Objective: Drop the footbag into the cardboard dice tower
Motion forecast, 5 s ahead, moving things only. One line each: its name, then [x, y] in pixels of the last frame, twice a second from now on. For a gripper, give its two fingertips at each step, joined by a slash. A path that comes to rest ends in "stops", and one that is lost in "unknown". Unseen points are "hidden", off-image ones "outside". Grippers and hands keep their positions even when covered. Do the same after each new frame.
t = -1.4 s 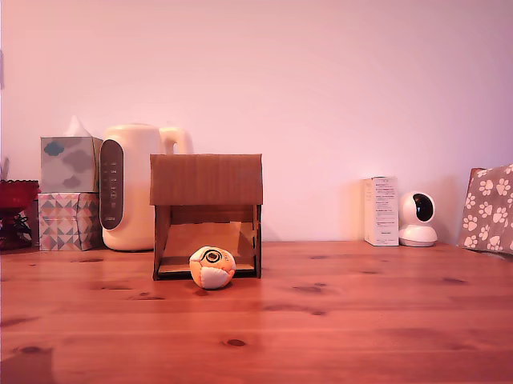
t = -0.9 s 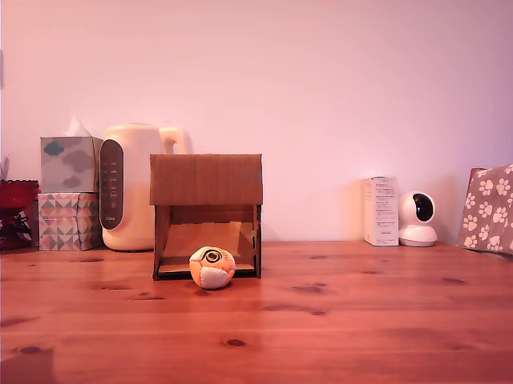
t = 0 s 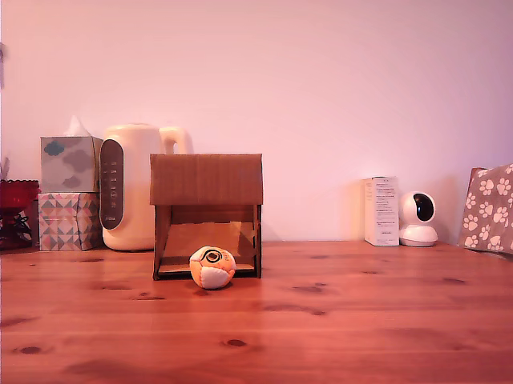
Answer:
orange and white footbag: [212, 267] [212, 267] [212, 267] [212, 267] [212, 267] [212, 267] [209, 260] [193, 225] [177, 190] [166, 158] [181, 141]
gripper: outside [127, 144]/[127, 144] [181, 191]/[181, 191] [183, 231]/[229, 221] [190, 260]/[242, 258] [181, 268]/[229, 265] [196, 277]/[237, 274] [206, 273]/[218, 272] [198, 222]/[210, 219] [163, 134]/[175, 129] [172, 40]/[183, 35]

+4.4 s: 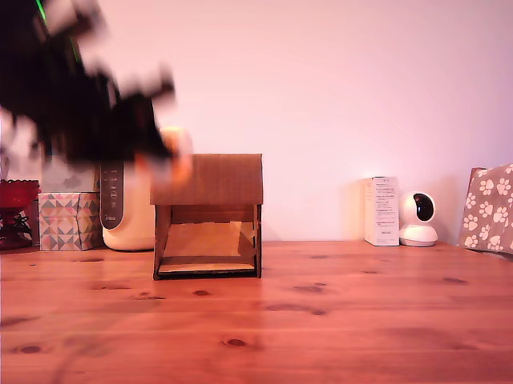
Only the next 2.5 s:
orange and white footbag: [163, 162] [178, 144] [193, 127] [204, 128] [204, 198] [203, 268]
gripper: [165, 174]/[178, 169] [168, 50]/[180, 45] [200, 95]/[209, 91] [207, 123]/[216, 120] [197, 128]/[226, 120] [192, 96]/[194, 95]

